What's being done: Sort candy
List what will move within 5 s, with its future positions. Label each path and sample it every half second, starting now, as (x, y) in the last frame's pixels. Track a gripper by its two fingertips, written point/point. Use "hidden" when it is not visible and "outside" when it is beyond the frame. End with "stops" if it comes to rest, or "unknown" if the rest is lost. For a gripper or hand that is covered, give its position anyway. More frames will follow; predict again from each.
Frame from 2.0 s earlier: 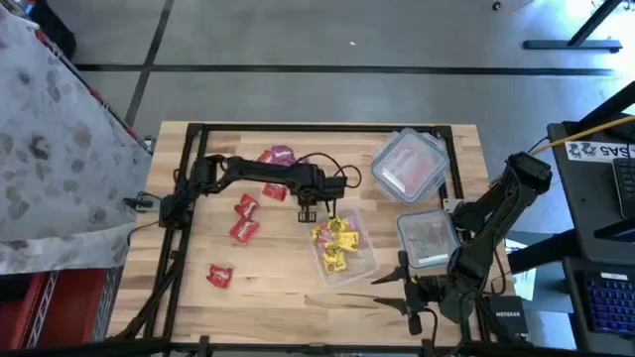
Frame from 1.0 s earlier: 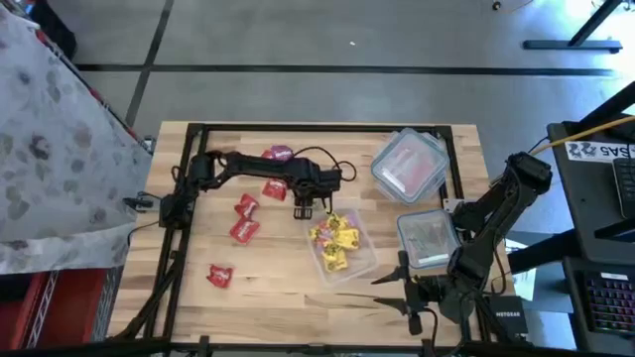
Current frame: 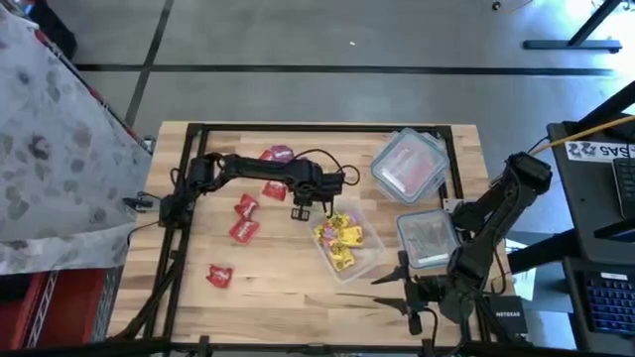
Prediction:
left gripper: (308, 196)/(319, 199) (308, 193)/(316, 193) (318, 205)/(325, 203) (329, 224)/(337, 221) (337, 235)/(349, 229) (328, 219)/(342, 212) (297, 194)/(313, 186) (291, 186)/(306, 178) (289, 192)/(297, 188) (300, 209)/(309, 203) (311, 225)/(320, 218)
right gripper: (371, 284)/(373, 299) (371, 284)/(373, 299) (373, 286)/(376, 302) (381, 287)/(384, 304) (391, 282)/(392, 301) stops

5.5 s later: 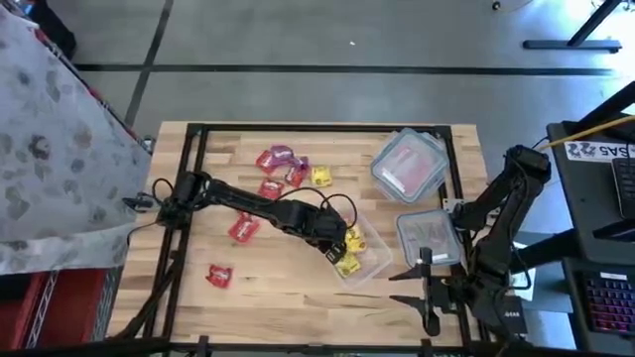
clear plastic container: (351, 248) (351, 248) (351, 248) (351, 248) (351, 248) (352, 248) (352, 249) (352, 249) (352, 249) (341, 251) (329, 253)
yellow candy: (350, 235) (350, 235) (350, 235) (350, 235) (350, 235) hidden hidden (351, 236) (351, 236) (343, 238) (334, 239)
yellow candy: (320, 177) hidden hidden hidden hidden hidden hidden (343, 244) hidden hidden hidden
left gripper: (322, 241)/(332, 233) (319, 215)/(332, 206) (317, 196)/(331, 188) (317, 188)/(328, 181) (319, 192)/(328, 187) (325, 217)/(334, 215) (331, 241)/(339, 242) (330, 243)/(348, 243) (314, 250)/(320, 234) (277, 269)/(277, 255) (241, 288)/(235, 276)
right gripper: (388, 280)/(389, 297) (388, 280)/(389, 297) (388, 280)/(389, 297) (388, 280)/(389, 297) (388, 278)/(389, 295) (389, 275)/(389, 292) (389, 272)/(389, 290) (387, 276)/(387, 293) (380, 229)/(376, 254) (370, 234)/(369, 255) (359, 238)/(361, 256)

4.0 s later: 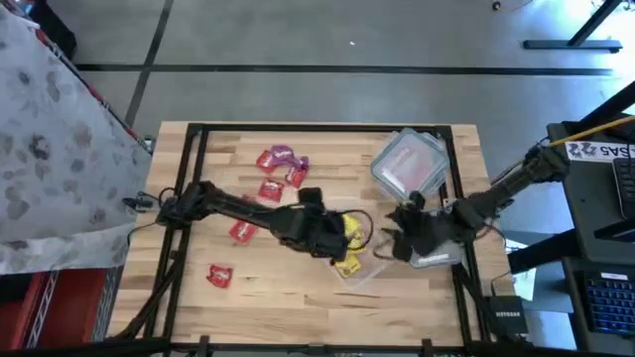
clear plastic container: (352, 249) (341, 251) (329, 253) (317, 255) stops
yellow candy: (351, 236) (343, 238) (334, 239) (325, 241) stops
left gripper: (314, 250)/(320, 234) (277, 269)/(277, 255) (241, 288)/(235, 276) (205, 307)/(192, 297) (219, 292)/(202, 281) (226, 283)/(210, 273) (224, 279)/(215, 273) (229, 279)/(222, 274) (248, 276)/(241, 270) (298, 272)/(294, 265) (321, 279)/(320, 268)
right gripper: (380, 229)/(376, 254) (370, 234)/(369, 255) (359, 238)/(361, 256) (349, 243)/(354, 257) (356, 243)/(359, 258) (357, 244)/(360, 260) (358, 246)/(361, 261) (361, 247)/(364, 263) (374, 246)/(375, 261) (381, 249)/(380, 264) (382, 250)/(380, 265)

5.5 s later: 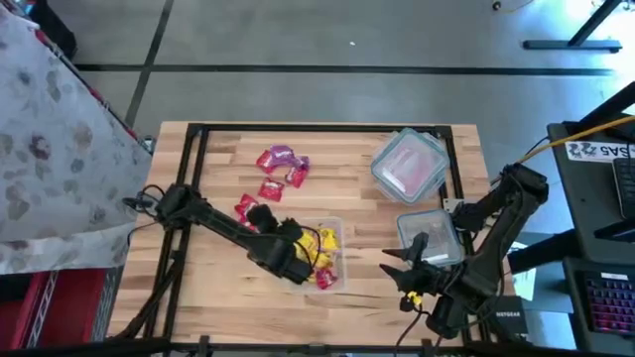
red candy: (244, 230) hidden hidden hidden hidden hidden hidden (309, 277) stops
left gripper: (275, 251)/(280, 239) (245, 240)/(255, 227) (241, 235)/(249, 226) (243, 235)/(248, 228) (252, 248)/(258, 241) (276, 271)/(282, 264) (293, 281)/(299, 272) (290, 273)/(298, 262) (255, 234)/(264, 221) (248, 214)/(255, 201) (255, 215)/(260, 208)

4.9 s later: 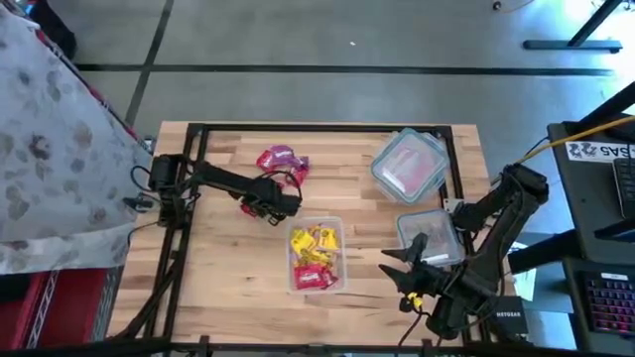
red candy: (251, 207) hidden hidden hidden (331, 280) stops
left gripper: (250, 211)/(255, 204) (274, 230)/(280, 224) (307, 266)/(312, 259) (322, 280)/(325, 270) (308, 253)/(315, 242) (293, 208)/(304, 197) (289, 181)/(302, 172) (291, 181)/(302, 173) (293, 185)/(304, 176) stops

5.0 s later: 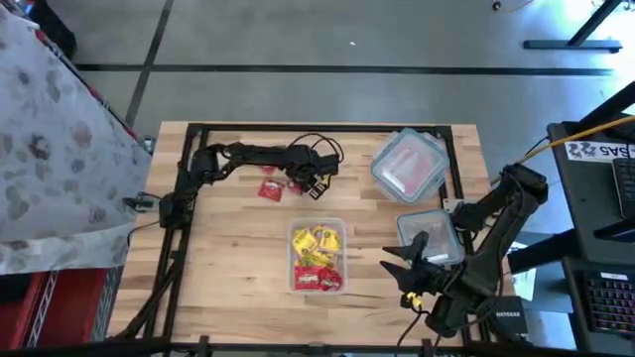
red candy: (296, 184) (294, 192) hidden hidden hidden (313, 281) stops
left gripper: (294, 188)/(305, 180) (293, 197)/(300, 191) (298, 234)/(305, 227) (304, 270)/(310, 263) (299, 272)/(309, 263) (283, 215)/(298, 208) (274, 190)/(288, 181) (272, 189)/(282, 181) (275, 189)/(282, 183) (289, 211)/(296, 205) (308, 259)/(315, 253)

